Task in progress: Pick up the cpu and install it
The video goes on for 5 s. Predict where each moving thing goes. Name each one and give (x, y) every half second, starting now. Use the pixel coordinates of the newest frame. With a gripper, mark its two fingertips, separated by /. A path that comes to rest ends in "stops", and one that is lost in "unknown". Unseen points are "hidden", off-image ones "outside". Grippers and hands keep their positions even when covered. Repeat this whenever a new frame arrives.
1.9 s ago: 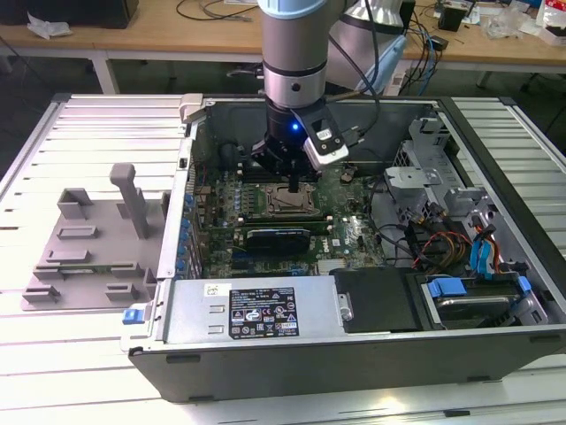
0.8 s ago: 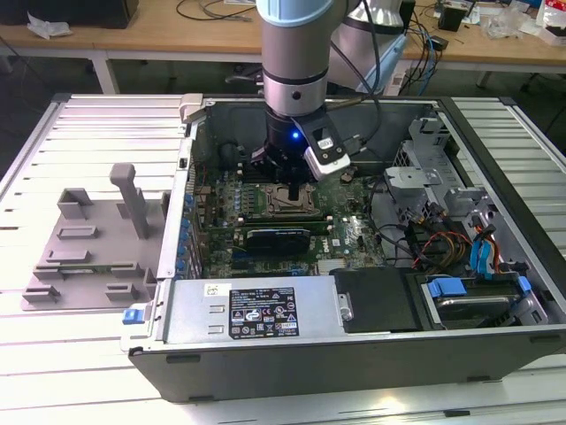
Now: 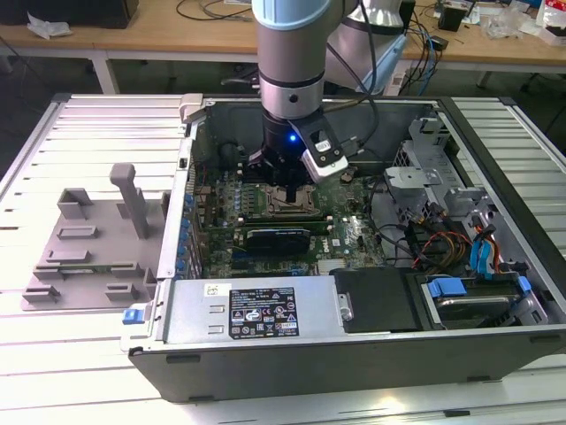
gripper: (291, 199)/(291, 199) (289, 200)/(289, 200) (284, 201)/(283, 201) (283, 202)/(282, 202) (283, 205)/(283, 205) (282, 208)/(282, 208) (279, 210)/(278, 210) (279, 210)/(278, 210) (278, 210)/(278, 210) (275, 211)/(275, 211) (274, 213)/(274, 213)

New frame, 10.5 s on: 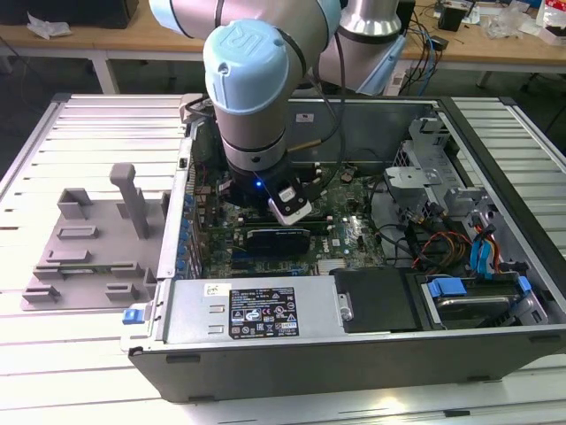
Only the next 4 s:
gripper: (263, 213)/(263, 213) (264, 214)/(263, 214) (264, 210)/(263, 210) (264, 204)/(264, 204) (274, 202)/(274, 202) (290, 200)/(289, 200) (291, 196)/(291, 196) (291, 193)/(290, 193) (291, 190)/(291, 190)

